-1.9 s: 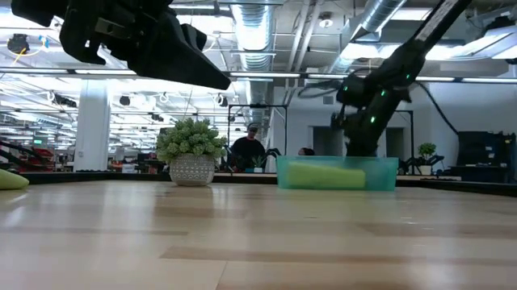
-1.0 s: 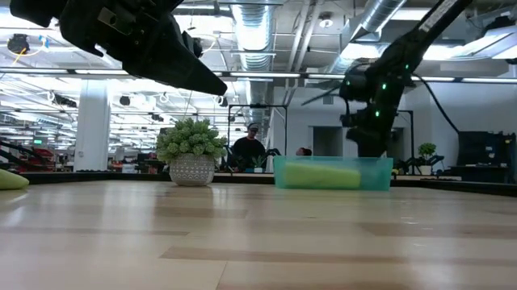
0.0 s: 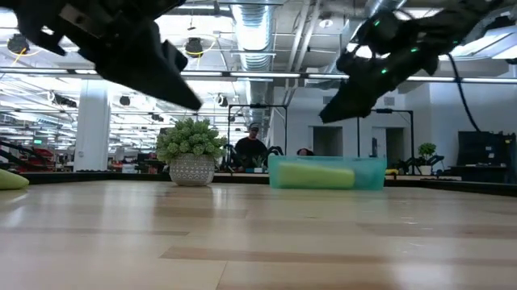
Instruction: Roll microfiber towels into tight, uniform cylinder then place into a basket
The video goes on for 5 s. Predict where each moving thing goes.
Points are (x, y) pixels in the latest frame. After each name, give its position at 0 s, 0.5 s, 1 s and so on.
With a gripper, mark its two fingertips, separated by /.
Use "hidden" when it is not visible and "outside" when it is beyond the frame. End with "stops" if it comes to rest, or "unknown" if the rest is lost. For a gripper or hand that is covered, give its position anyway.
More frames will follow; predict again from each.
green microfiber towel: (5, 180) (5, 180) (24, 188) (50, 185) (50, 185) (34, 182) (34, 182) (34, 182) (116, 161) (182, 146) (186, 157)
robot's left gripper: (199, 107)/(199, 107) outside (31, 189)/(31, 189) (194, 80)/(194, 80) (113, 167)/(109, 165) (116, 168)/(113, 172) (228, 8)/(228, 8) (113, 142)/(112, 151) (82, 187)/(80, 189) (226, 6)/(226, 6) (148, 102)/(149, 107)
robot's right gripper: (319, 116)/(321, 122) (345, 120)/(334, 125) (339, 110)/(331, 114) (340, 107)/(331, 112) (342, 113)/(334, 118) (343, 117)/(335, 121) (347, 121)/(338, 125) (347, 121)/(338, 125) (347, 121)/(339, 126) (348, 122)/(340, 127) (354, 126)/(344, 130)

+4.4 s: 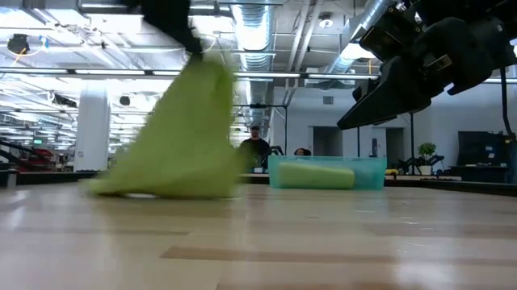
green microfiber towel: (181, 143) (185, 154) (190, 165) (194, 176) (209, 167) (278, 112) (222, 165) (204, 168) (220, 168) (191, 176) (213, 151)
robot's left gripper: (210, 62)/(210, 62) (168, 90)/(169, 92) (128, 80)/(129, 90) (213, 139)/(213, 146) (250, 121)/(250, 122) outside (214, 25)/(214, 25) (176, 51)/(176, 51) (145, 89)/(145, 89) (162, 117)/(162, 117) (161, 108)/(161, 108)
robot's right gripper: (347, 122)/(339, 126) (355, 125)/(345, 129) (343, 162)/(333, 162) (345, 160)/(334, 160) (360, 158)/(347, 159) (392, 152)/(373, 152) (371, 140)/(350, 142) (351, 225)/(334, 224) (368, 164)/(361, 161) (287, 187)/(293, 186) (300, 183)/(300, 183)

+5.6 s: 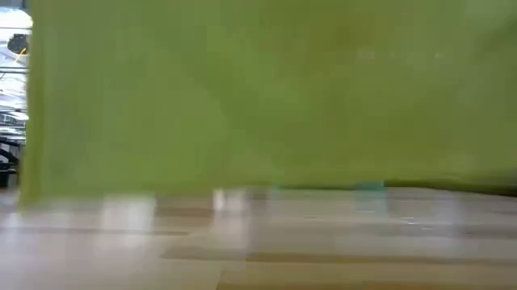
green microfiber towel: (279, 77) hidden (271, 158) (263, 151) (258, 165) (270, 153) (288, 134) (290, 192) (299, 205) (301, 208) (299, 203)
robot's left gripper: outside outside (192, 66)/(192, 66) (190, 77)/(190, 77) (180, 102)/(180, 102) (185, 85)/(185, 85) outside (196, 117)/(197, 118) (185, 135)/(184, 146) (193, 162)/(198, 169) (208, 192)/(210, 194)
robot's right gripper: outside outside (366, 83)/(366, 84) (354, 108)/(354, 108) (355, 127)/(355, 127) (406, 59)/(405, 60) outside (357, 141)/(357, 141) (364, 182)/(364, 182) stops

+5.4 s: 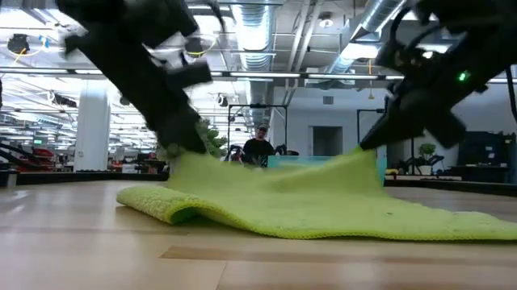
green microfiber towel: (297, 200) (289, 145) (314, 125) (295, 176) (299, 187) (306, 186) (314, 185) (315, 184) (315, 190) (316, 199) (317, 205)
robot's left gripper: (202, 149)/(202, 149) (187, 0)/(187, 0) outside (204, 99)/(204, 99) (208, 139)/(208, 139) (180, 132)/(180, 132) (175, 130)/(175, 130) (174, 128)/(174, 128) (175, 140)/(175, 140) (169, 129)/(153, 129) (183, 130)/(165, 132)
robot's right gripper: (362, 147)/(362, 146) (395, 3)/(394, 4) outside (373, 107)/(373, 107) (391, 159)/(390, 159) (445, 147)/(444, 146) (493, 181)/(490, 181) (501, 181)/(498, 180) (503, 178)/(500, 178) (513, 180)/(509, 179) (510, 179)/(506, 179)

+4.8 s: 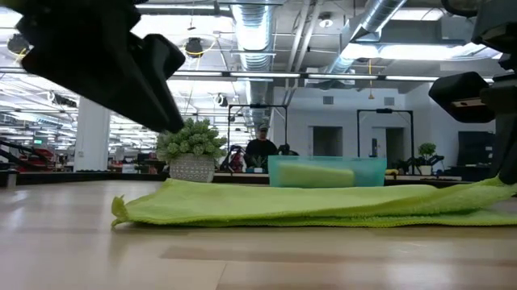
green microfiber towel: (317, 205) (317, 205) (317, 205) (317, 205) (310, 195) (304, 186) (297, 177) (304, 182) (311, 195) (313, 185) (317, 193)
robot's left gripper: (181, 129)/(167, 129) (160, 190)/(135, 200) (146, 208)/(119, 225) (150, 202)/(142, 207) (183, 123)/(183, 124) (225, 81)/(225, 81) (206, 91)/(206, 91) (187, 125)/(187, 125) (180, 160)/(180, 160) (164, 142)/(164, 142) (158, 162)/(158, 162)
robot's right gripper: (512, 180)/(507, 179) (503, 180)/(498, 179) (498, 179)/(494, 179) (499, 180)/(494, 179) (491, 179)/(487, 178) (371, 104)/(371, 104) (380, 142)/(380, 141) (440, 159)/(438, 158) (483, 165)/(480, 164) (488, 140)/(485, 140) (510, 156)/(506, 155)

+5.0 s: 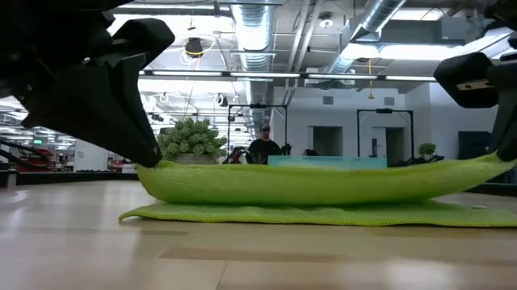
green microfiber towel: (317, 193) (319, 199) (321, 203) (324, 204) (330, 203) (336, 202) (339, 203) (339, 205) (337, 208) (337, 214) (313, 209)
robot's left gripper: (158, 162)/(158, 162) (169, 152)/(160, 161) (182, 141)/(167, 156) (191, 161)/(178, 175) (181, 198)/(171, 210) (207, 133)/(207, 140) (214, 165)/(216, 171) (250, 175)/(252, 178) (234, 187)/(234, 188) (243, 187)/(243, 187) (266, 143)/(266, 144)
robot's right gripper: (510, 156)/(506, 155) outside outside outside outside/(515, 212) (450, 163)/(444, 163) (474, 208)/(470, 209) (415, 173)/(414, 173) (480, 205)/(478, 205) (491, 210)/(488, 209) (390, 123)/(388, 123)

